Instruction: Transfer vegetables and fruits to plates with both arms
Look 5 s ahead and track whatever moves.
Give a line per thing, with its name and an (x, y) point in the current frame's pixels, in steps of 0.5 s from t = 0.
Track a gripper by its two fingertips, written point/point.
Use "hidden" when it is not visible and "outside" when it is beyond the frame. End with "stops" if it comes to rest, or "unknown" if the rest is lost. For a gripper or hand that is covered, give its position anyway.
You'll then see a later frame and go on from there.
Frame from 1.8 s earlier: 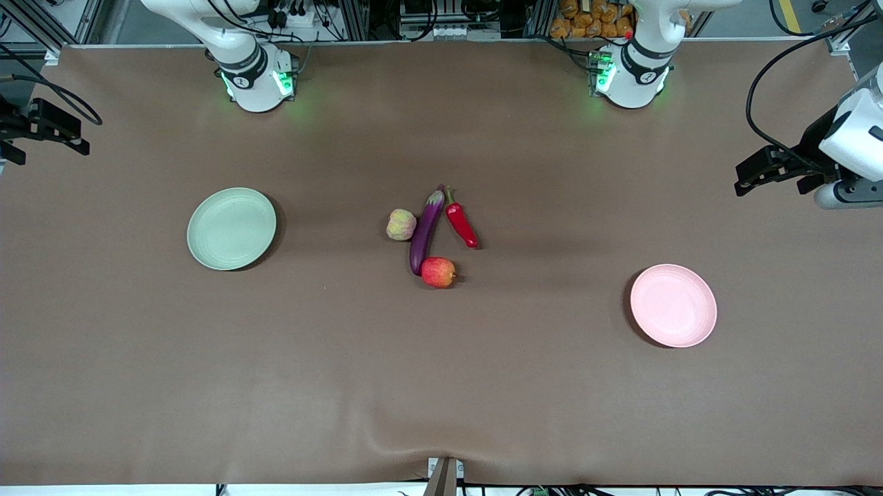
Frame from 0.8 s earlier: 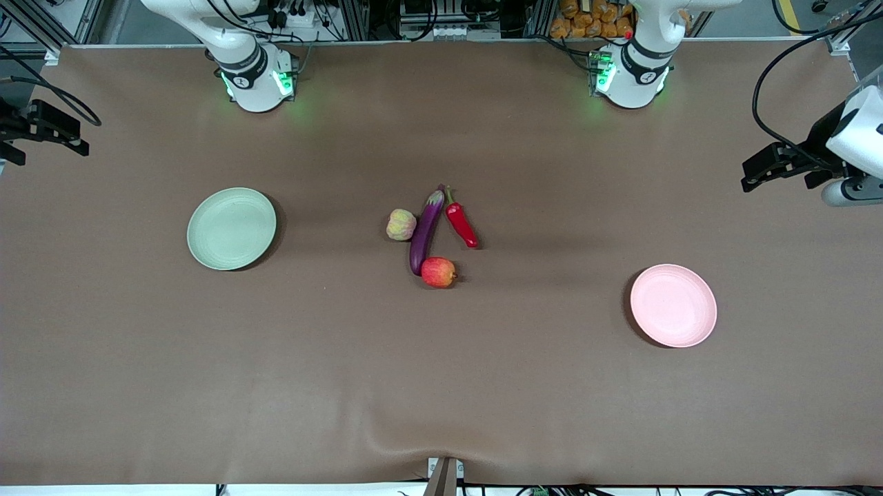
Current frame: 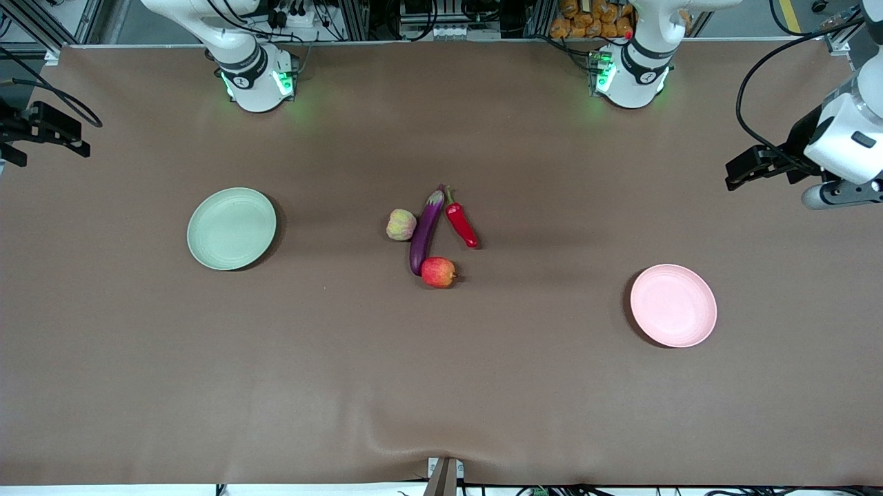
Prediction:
red chili pepper: (461, 223) (461, 223) (461, 223) (461, 223) (461, 223) (461, 223) (462, 224) (501, 242) (571, 268) (643, 284) (681, 294)
robot's left gripper: (729, 187)/(785, 179) (659, 200)/(710, 194) (561, 215)/(605, 205) (499, 219)/(538, 206) (469, 228)/(503, 213) (452, 232)/(482, 217) (454, 231)/(470, 223) (488, 251)/(497, 246) (558, 274)/(569, 269) (644, 295)/(655, 291) (684, 305)/(695, 301)
robot's right gripper: (29, 161)/(87, 152) (29, 161)/(88, 152) (30, 162)/(88, 153) (32, 163)/(90, 154) (32, 163)/(90, 154) (53, 174)/(109, 163) (69, 187)/(123, 176) (137, 213)/(181, 198) (240, 238)/(282, 230) (359, 220)/(399, 227) (384, 219)/(419, 227)

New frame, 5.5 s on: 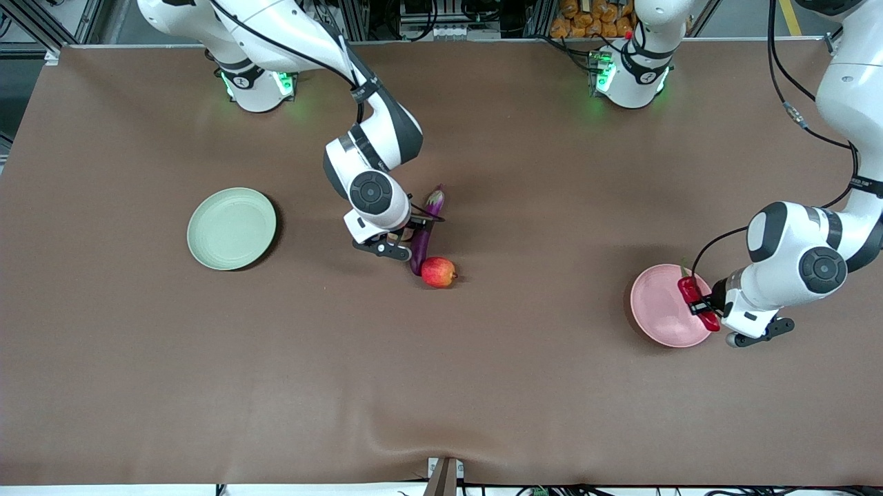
pale green and pink peach: (402, 225) (402, 225) (353, 234) (266, 246) (222, 248) (228, 241) (249, 242) (244, 247) hidden hidden hidden
purple eggplant: (426, 231) (426, 231) (426, 231) (426, 231) (426, 231) (426, 231) (426, 231) (426, 231) (425, 228) (423, 214) (478, 241)
robot's left gripper: (691, 309)/(702, 306) (684, 313)/(715, 302) (679, 318)/(714, 307) (636, 309)/(674, 302) (532, 278)/(572, 279) (457, 241)/(495, 248) (420, 218)/(455, 228) (411, 216)/(443, 228) (416, 226)/(437, 233) (414, 204)/(428, 208) (471, 227)/(487, 230)
robot's right gripper: (385, 217)/(419, 225) (389, 221)/(414, 227) (345, 231)/(370, 234) (238, 259)/(263, 255) (189, 248)/(210, 241) (184, 239)/(214, 229) (172, 247)/(204, 234) (173, 260)/(207, 244) (216, 259)/(255, 248) (283, 248)/(323, 246) (331, 244)/(370, 249)

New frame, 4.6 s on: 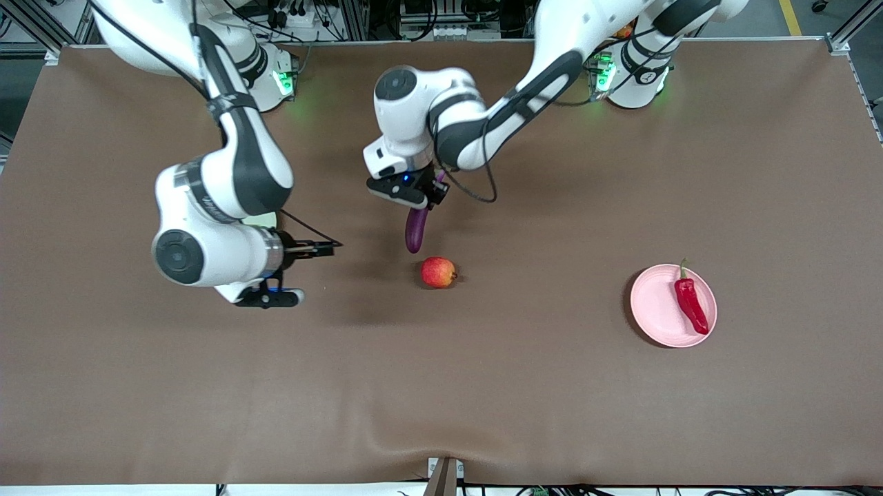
purple eggplant: (422, 209) (488, 246) (573, 280) (639, 293) (654, 298) (663, 299) (659, 301) stops
red pomegranate: (439, 273) (439, 273) (439, 273) (439, 273) (438, 273) (427, 274) (352, 273) (266, 250) (211, 227) stops
robot's left gripper: (416, 201)/(430, 205) (480, 234)/(497, 237) (562, 277)/(579, 275) (631, 299)/(647, 294) (644, 304)/(659, 300) (656, 303)/(671, 300) (649, 304)/(675, 298) (654, 309)/(694, 300) (672, 316)/(715, 305) (720, 287)/(769, 273) (762, 250)/(814, 236)
robot's right gripper: (290, 249)/(330, 248) (339, 244)/(377, 251) (416, 255)/(450, 266) (421, 261)/(455, 270) (415, 267)/(449, 276) (417, 269)/(444, 277) (338, 271)/(369, 275) (248, 253)/(275, 251) (188, 228)/(212, 222) (197, 224)/(222, 218) (176, 250)/(209, 236)

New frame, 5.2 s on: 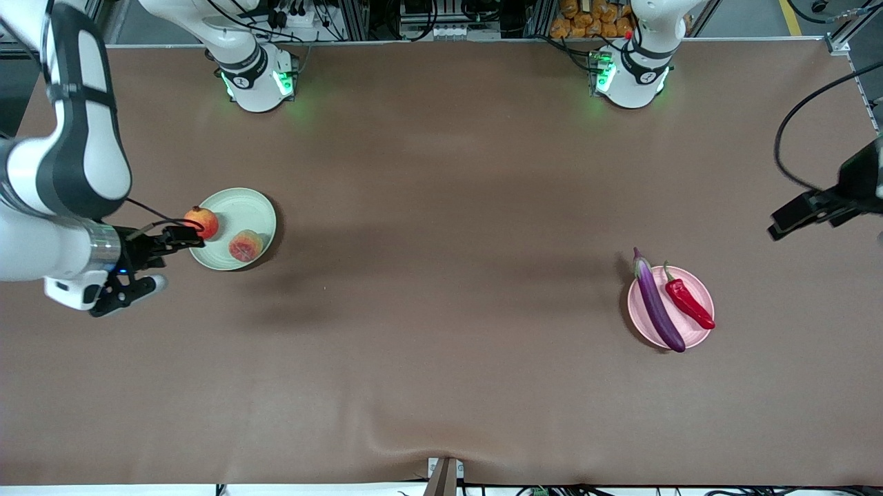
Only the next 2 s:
robot's left gripper: (774, 236)/(827, 223) (785, 192)/(835, 180) (735, 163)/(786, 155) (724, 160)/(778, 154) (740, 162)/(798, 156)
robot's right gripper: (163, 261)/(200, 242) (108, 244)/(157, 218) (70, 180)/(124, 164) (49, 174)/(109, 164) (30, 163)/(93, 155)

